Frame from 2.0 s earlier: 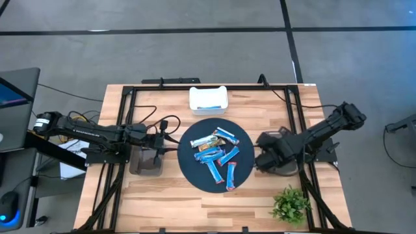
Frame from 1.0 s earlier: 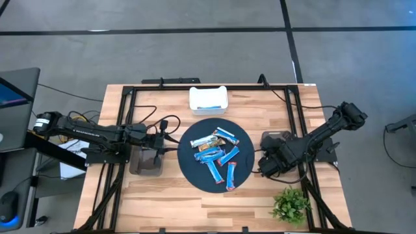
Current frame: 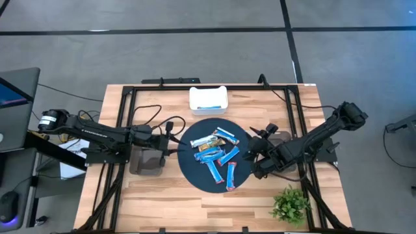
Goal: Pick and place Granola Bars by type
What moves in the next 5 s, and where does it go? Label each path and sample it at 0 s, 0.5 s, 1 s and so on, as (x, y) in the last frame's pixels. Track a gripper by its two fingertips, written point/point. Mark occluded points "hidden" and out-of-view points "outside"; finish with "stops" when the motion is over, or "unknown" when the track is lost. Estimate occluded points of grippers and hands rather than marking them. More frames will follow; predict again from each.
blue granola bar: (213, 157) (213, 157) (213, 157) (213, 157) (213, 157) (213, 157) (213, 157) (213, 156) (214, 154) (210, 148) (203, 140)
robot's left gripper: (187, 145)/(186, 150) (201, 146)/(200, 151) (208, 143)/(207, 148) (206, 149)/(205, 154) (207, 151)/(206, 155) (210, 155)/(209, 159) (208, 154)/(208, 159) (208, 154)/(207, 157) (209, 153)/(209, 154) (211, 147)/(211, 147) (202, 143)/(202, 143)
robot's right gripper: (246, 132)/(249, 127) (250, 126)/(255, 122) (238, 142)/(241, 137) (226, 154)/(226, 148) (235, 153)/(235, 146) (239, 154)/(238, 148) stops

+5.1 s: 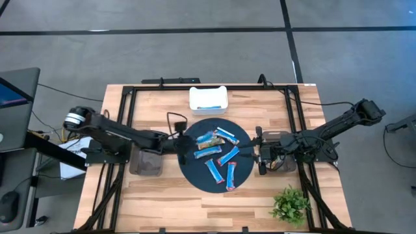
blue granola bar: (202, 138) (172, 140) (156, 151) (152, 153) (148, 156) (145, 158) stops
robot's left gripper: (196, 141)/(196, 141) (169, 142)/(169, 142) (153, 152)/(153, 152) (141, 153)/(141, 153) (145, 144)/(148, 149) (159, 133)/(163, 138) (158, 123)/(163, 127) stops
robot's right gripper: (239, 155)/(238, 148) (239, 155)/(238, 148) (239, 155)/(238, 148) (239, 155)/(238, 148) (239, 156)/(238, 149) (232, 154)/(232, 148) (217, 148)/(217, 143) (217, 138)/(218, 133) (221, 140)/(222, 135) (225, 137)/(226, 132) (225, 137)/(227, 133)

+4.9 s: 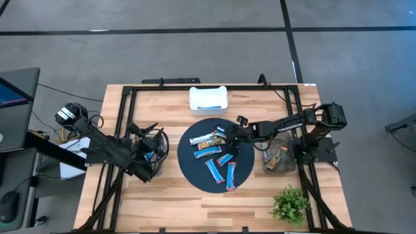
blue granola bar: (226, 136) (227, 135) (228, 135) (228, 134) (229, 134) (229, 133) (228, 133) (227, 133) (240, 134) (253, 136) (267, 148)
robot's right gripper: (225, 138)/(227, 133) (226, 137)/(228, 132) (225, 136)/(226, 132) (224, 136)/(226, 130) (226, 135)/(230, 124) (227, 133)/(229, 128) (227, 131)/(227, 130) (220, 134)/(220, 134) (232, 133)/(232, 133) (255, 138)/(255, 138) (266, 151)/(266, 151)

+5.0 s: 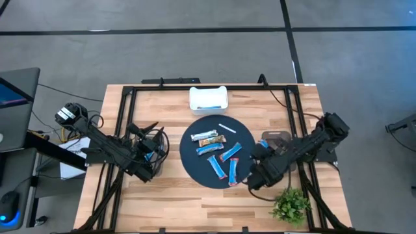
robot's left gripper: (158, 122)/(163, 126) (157, 116)/(162, 120) (157, 115)/(162, 119) (158, 116)/(163, 120) (169, 122)/(173, 126) (194, 149)/(194, 155) (211, 161)/(208, 167) (221, 168)/(217, 172) (222, 162)/(216, 169) stops
robot's right gripper: (266, 151)/(266, 151) (275, 151)/(275, 151) (279, 147)/(279, 146) (270, 143)/(273, 140) (251, 135)/(255, 131) (252, 131)/(255, 127) (252, 136)/(255, 132) stops

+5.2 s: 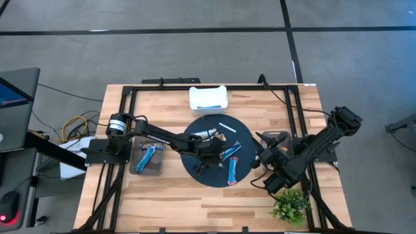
blue granola bar: (214, 159) hidden hidden hidden hidden hidden (207, 103) stops
robot's left gripper: (219, 159)/(216, 162) (215, 124)/(214, 127) (208, 93)/(208, 96) (208, 92)/(209, 96) (206, 89)/(207, 96) (211, 90)/(212, 98) (206, 109)/(206, 117) (196, 143)/(193, 151) (193, 152)/(191, 160) (191, 143)/(191, 150) (190, 133)/(191, 140)
robot's right gripper: (252, 136)/(256, 133) (252, 136)/(256, 132) (251, 131)/(255, 128) (252, 131)/(255, 127) (252, 131)/(255, 127) (252, 131)/(255, 127) (252, 131)/(255, 127) (252, 131)/(255, 127) (248, 133)/(252, 130) (235, 143)/(237, 139) (223, 158)/(222, 154)

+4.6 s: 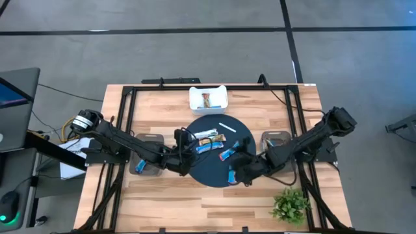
gold granola bar: (212, 139) (212, 139) (212, 139) (212, 139) (212, 139) (213, 141) (228, 140) (248, 139) (263, 143) (272, 146) hidden
robot's left gripper: (193, 141)/(193, 149) (187, 131)/(189, 138) (179, 124)/(181, 130) (178, 124)/(180, 130) (178, 124)/(180, 130) (178, 124)/(180, 130) (178, 124)/(180, 130) (177, 122)/(180, 128) stops
robot's right gripper: (229, 152)/(229, 148) (222, 157)/(221, 152) (214, 148)/(214, 144) (214, 142)/(213, 137) (215, 142)/(214, 138) (214, 141)/(214, 141) (222, 139)/(222, 139) (255, 140)/(255, 140) (273, 146)/(273, 146) (278, 149)/(278, 149) (282, 149)/(283, 148)

